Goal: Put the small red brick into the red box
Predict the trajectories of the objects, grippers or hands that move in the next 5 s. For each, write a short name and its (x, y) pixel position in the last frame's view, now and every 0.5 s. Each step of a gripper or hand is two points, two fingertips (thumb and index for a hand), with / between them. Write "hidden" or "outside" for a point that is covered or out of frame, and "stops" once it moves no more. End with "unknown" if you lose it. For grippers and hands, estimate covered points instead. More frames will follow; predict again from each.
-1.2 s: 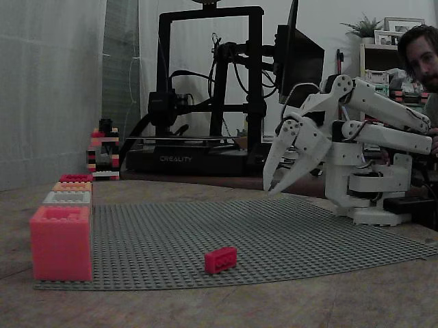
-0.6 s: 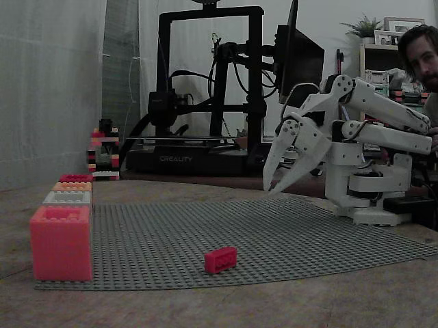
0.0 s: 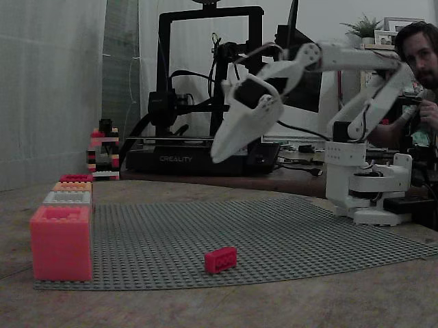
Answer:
small red brick: (221, 260) (221, 260) (221, 260) (221, 260) (221, 260) (221, 260) (220, 260) (219, 260) (207, 242) (152, 153) (84, 120)
human hand on the left: outside (355, 111)/(349, 111) (356, 113)/(349, 112) outside outside outside outside outside outside (352, 111)/(346, 112) (324, 120)/(317, 123)
human hand on the right: (422, 101)/(420, 107) (412, 99)/(411, 104) (407, 99)/(406, 104) (406, 100)/(405, 104) (406, 101)/(405, 105) (406, 101)/(405, 105) (406, 101)/(405, 105) (406, 102)/(405, 106) (406, 102)/(404, 106) (406, 100)/(403, 106) (396, 101)/(392, 108)
gripper: (212, 160)/(212, 159) (187, 176)/(187, 174) (217, 192)/(221, 192) (210, 215)/(216, 216) (208, 236)/(215, 238) (213, 244)/(222, 246) (218, 251)/(228, 253) (215, 262)/(226, 265) (216, 267)/(220, 268) (161, 163)/(160, 159) (80, 127)/(77, 122)

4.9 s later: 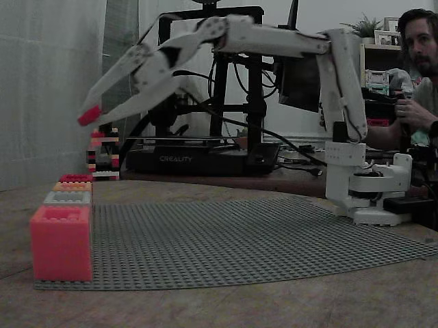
small red brick: (90, 115) (75, 140) (73, 157) (75, 166) (76, 174) hidden hidden hidden hidden hidden hidden
human hand on the right: (399, 100)/(396, 107) (389, 105)/(386, 112) (387, 107)/(384, 114) (387, 106)/(384, 113) (392, 107)/(389, 113) (414, 110)/(410, 116) (432, 116)/(428, 121) (435, 133)/(432, 139) (435, 135)/(430, 140) outside outside
gripper: (86, 123)/(83, 118) (71, 149)/(69, 146) (75, 167)/(73, 163) (78, 166)/(75, 162) (79, 171)/(75, 166) (117, 110)/(117, 110) (234, 191)/(233, 191) (267, 198)/(266, 197) (270, 195)/(270, 195) stops

